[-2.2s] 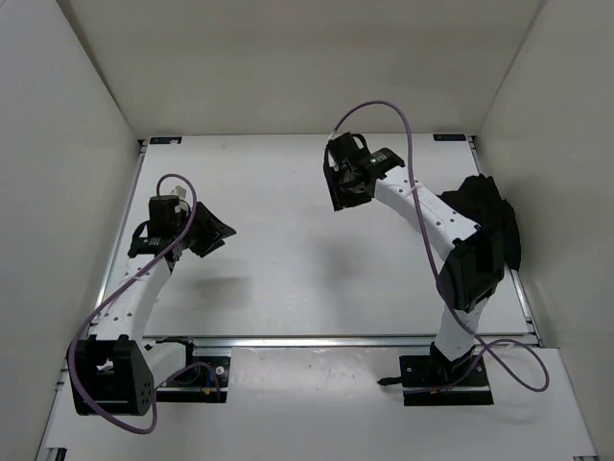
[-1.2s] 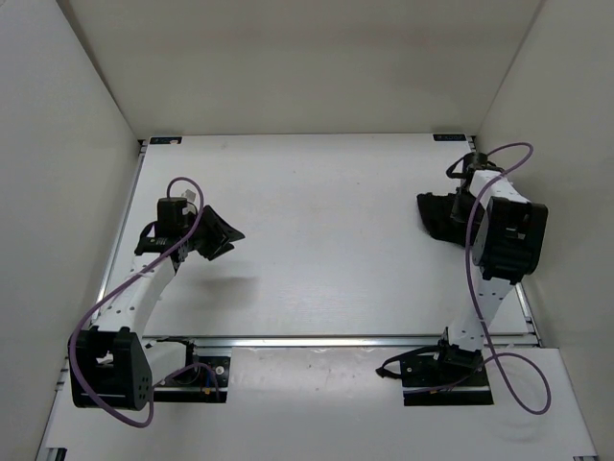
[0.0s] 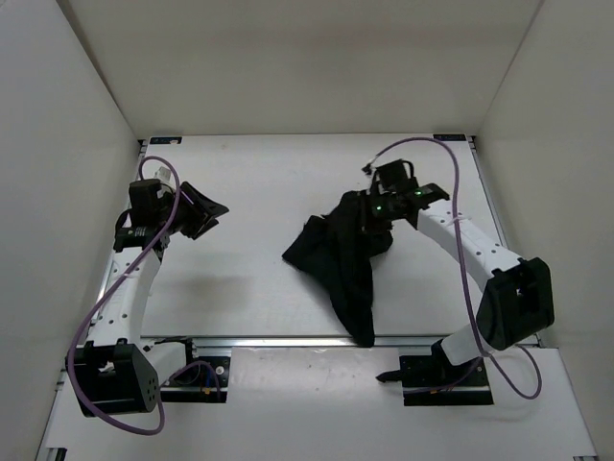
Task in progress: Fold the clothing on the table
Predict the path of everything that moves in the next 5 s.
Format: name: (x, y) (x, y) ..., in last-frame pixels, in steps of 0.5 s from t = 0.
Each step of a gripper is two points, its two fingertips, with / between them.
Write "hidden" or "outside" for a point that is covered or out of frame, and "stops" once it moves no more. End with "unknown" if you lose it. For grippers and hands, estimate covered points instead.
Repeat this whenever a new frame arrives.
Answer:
black pleated skirt: (343, 255) (331, 245) (328, 238) (335, 235) (332, 233) (331, 231) (333, 230) (333, 230) (333, 222) (321, 201) (319, 214)
left gripper: (228, 210)/(218, 222) (240, 215)/(228, 227) (264, 229)/(248, 245) (297, 253)/(274, 274) (293, 259)/(278, 270) (281, 252)/(276, 256) (263, 225)/(259, 229) (282, 253)/(276, 259) (276, 227)/(272, 232) (223, 175)/(218, 181) (243, 189)/(235, 199)
right gripper: (363, 217)/(365, 222) (358, 204)/(360, 209) (369, 199)/(374, 213) (395, 213)/(408, 238) (396, 226)/(404, 239) (396, 227)/(397, 233) (398, 213)/(400, 219) (391, 224)/(393, 229) (398, 223)/(400, 228) (410, 199)/(413, 207) (380, 191)/(393, 205)

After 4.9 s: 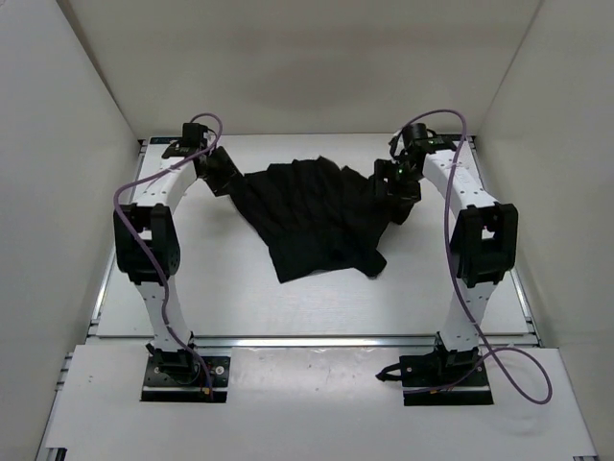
black pleated skirt: (319, 213) (319, 217) (319, 217) (321, 215) (344, 175) (317, 177) (323, 189) (313, 145) (315, 208) (319, 244) (321, 240)
left gripper: (241, 182)/(232, 192) (262, 246)/(256, 262) (277, 263)/(267, 278) (277, 262)/(272, 268) (253, 172)/(249, 177) (236, 158)/(233, 162) (236, 145)/(233, 149) (238, 136)/(235, 140) (249, 237)/(246, 240) (254, 275)/(251, 279) (258, 233)/(247, 243)
right gripper: (378, 190)/(391, 204) (400, 200)/(405, 220) (375, 244)/(384, 267) (369, 264)/(372, 271) (375, 167)/(377, 172) (383, 163)/(384, 168) (378, 147)/(380, 152) (374, 131)/(376, 135) (372, 234)/(374, 238) (372, 286)/(373, 289) (379, 248)/(386, 257)

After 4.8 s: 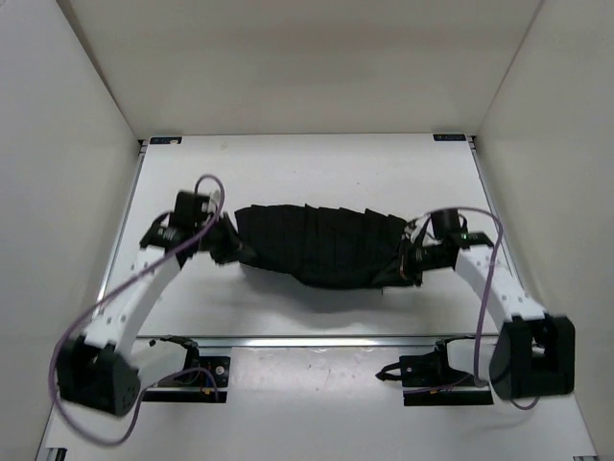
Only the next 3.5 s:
black pleated skirt: (321, 246) (321, 231) (321, 231) (336, 231) (326, 231) (306, 235) (298, 235) (302, 232)
left gripper: (254, 254)/(250, 257) (264, 204)/(242, 222) (245, 239)/(241, 260) (265, 251)/(262, 262) (282, 256)/(278, 261) (271, 255)/(266, 260) (268, 254)/(262, 263) (259, 255)/(249, 265)
right gripper: (373, 279)/(375, 283) (388, 201)/(404, 218) (400, 226)/(402, 261) (415, 234)/(416, 250) (386, 200)/(390, 204) (300, 230)/(305, 234) (273, 237)/(279, 240) (267, 231)/(283, 240)

